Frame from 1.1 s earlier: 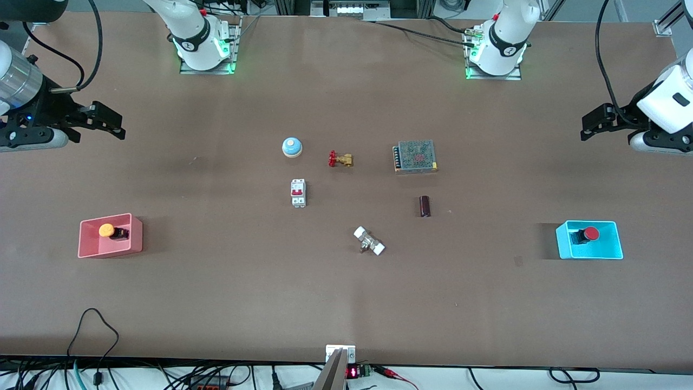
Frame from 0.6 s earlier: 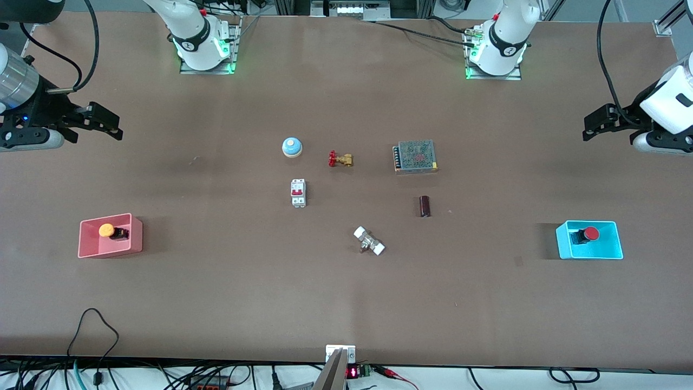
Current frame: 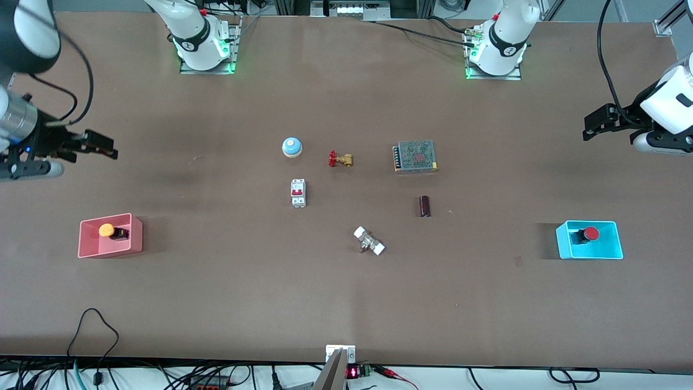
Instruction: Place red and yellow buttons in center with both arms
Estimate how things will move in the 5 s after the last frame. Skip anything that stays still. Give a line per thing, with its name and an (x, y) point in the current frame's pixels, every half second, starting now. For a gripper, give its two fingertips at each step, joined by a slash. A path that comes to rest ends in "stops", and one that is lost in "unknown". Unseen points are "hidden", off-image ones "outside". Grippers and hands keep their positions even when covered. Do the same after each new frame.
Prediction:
yellow push button: (113, 232) (113, 232) (113, 232) (113, 232) (113, 232) (113, 232) (113, 232) (112, 231) (112, 220) (158, 193) (215, 196)
robot's left gripper: (585, 137)/(629, 141) (582, 146)/(623, 149) (588, 206)/(624, 205) (587, 237)/(620, 237) (570, 240)/(598, 240) (577, 238)/(588, 238) (594, 236)/(606, 237) (538, 231)/(551, 233) (489, 217)/(500, 217) (464, 207)/(476, 207) (461, 208)/(487, 207)
robot's right gripper: (74, 160)/(112, 157) (64, 203)/(100, 199) (72, 226)/(105, 220) (84, 235)/(116, 228) (85, 236)/(117, 230) (91, 237)/(118, 231) (98, 236)/(116, 232) (102, 236)/(114, 233) (96, 223)/(109, 219) (151, 194)/(165, 192) (208, 200)/(220, 199)

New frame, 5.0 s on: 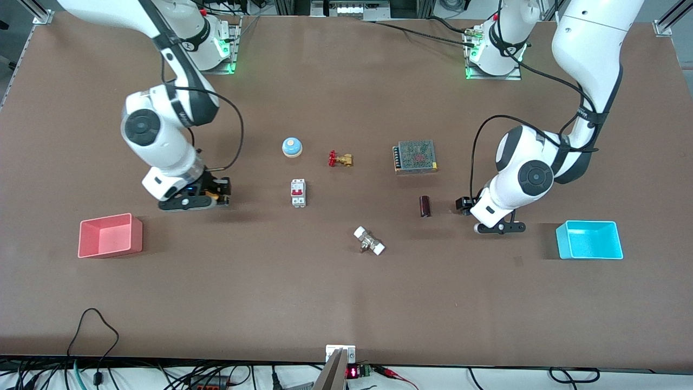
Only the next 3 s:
yellow push button: (215, 196) (227, 197) (240, 199) stops
robot's left gripper: (461, 208)/(487, 207) (487, 221)/(520, 220) (544, 211)/(586, 213) (561, 173)/(605, 176) (565, 159)/(608, 164) (569, 149)/(612, 155) (578, 151)/(624, 157)
robot's right gripper: (208, 200)/(220, 199) (235, 201)/(247, 200) (232, 202)/(252, 201) (208, 208)/(240, 208) (123, 183)/(161, 183) (57, 148)/(98, 149) (70, 146)/(110, 146)

